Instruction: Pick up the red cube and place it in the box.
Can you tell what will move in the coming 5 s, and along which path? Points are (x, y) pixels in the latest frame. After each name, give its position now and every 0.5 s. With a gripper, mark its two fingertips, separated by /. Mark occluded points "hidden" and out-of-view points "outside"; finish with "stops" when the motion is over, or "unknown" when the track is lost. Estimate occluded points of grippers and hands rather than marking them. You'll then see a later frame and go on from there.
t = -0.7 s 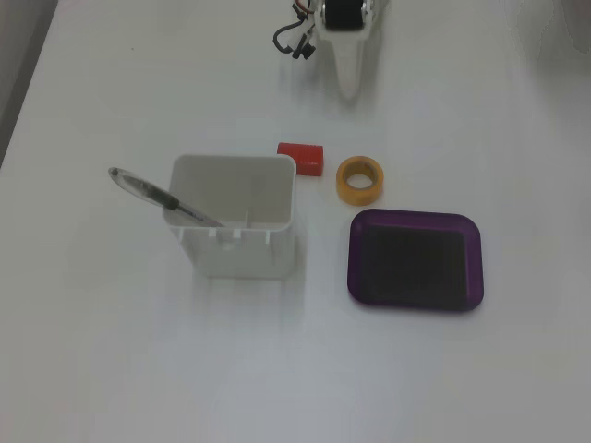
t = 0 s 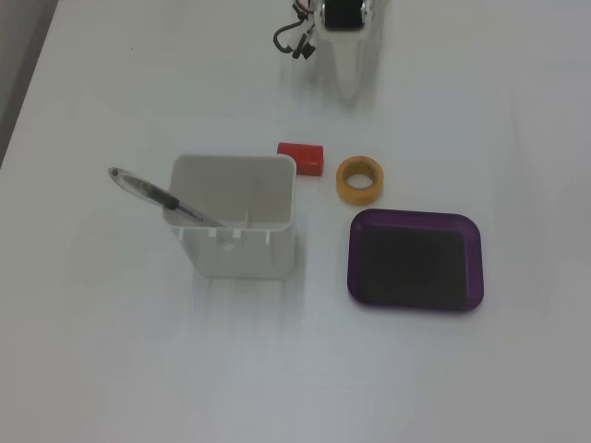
red block: (300, 159) (300, 159) (300, 159) (300, 159) (300, 159) (300, 159) (300, 159) (300, 159) (300, 159) (328, 142) (409, 137)
gripper: (348, 89)/(348, 89) (348, 89)/(348, 89) (348, 89)/(348, 89) (349, 93)/(349, 93) (345, 95)/(345, 95) (322, 79)/(321, 82) (321, 99)/(317, 118) (318, 135)/(314, 156) (296, 144)/(290, 165) (324, 140)/(323, 146) (433, 82)/(438, 84)

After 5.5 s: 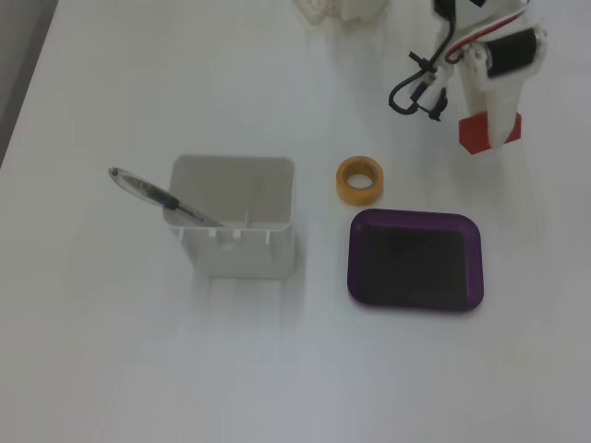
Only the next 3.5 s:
red block: (489, 131) (479, 185) (453, 237) (440, 247) stops
gripper: (486, 129)/(491, 133) (456, 206)/(456, 212) (452, 229)/(453, 236) (447, 214)/(448, 236) (462, 144)/(464, 164) (420, 38)/(423, 54) (388, 54)/(390, 68) (342, 83)/(336, 93)

